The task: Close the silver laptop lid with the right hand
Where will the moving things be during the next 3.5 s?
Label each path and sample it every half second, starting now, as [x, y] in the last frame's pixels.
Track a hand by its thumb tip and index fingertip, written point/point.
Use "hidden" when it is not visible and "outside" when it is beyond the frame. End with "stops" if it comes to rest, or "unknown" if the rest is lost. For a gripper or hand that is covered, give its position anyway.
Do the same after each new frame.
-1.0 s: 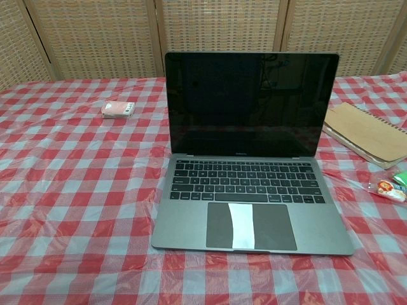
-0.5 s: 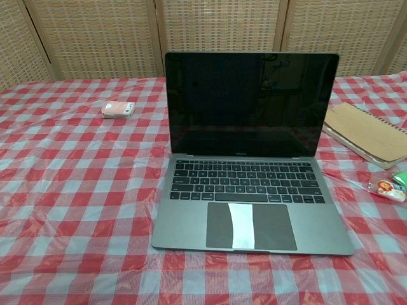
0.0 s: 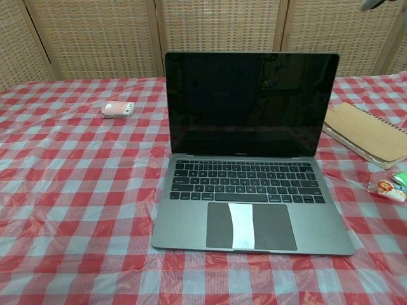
silver laptop: [251, 154] [251, 154] [251, 155] [253, 161] [253, 193] [254, 204] stops
right robot hand: [404, 25]/[362, 9] [321, 36]/[293, 41] [287, 40]/[266, 55] [287, 52]/[266, 72] [276, 101]/[256, 131] [278, 161]/[263, 190] [294, 185]/[280, 209] [366, 136]/[325, 85]

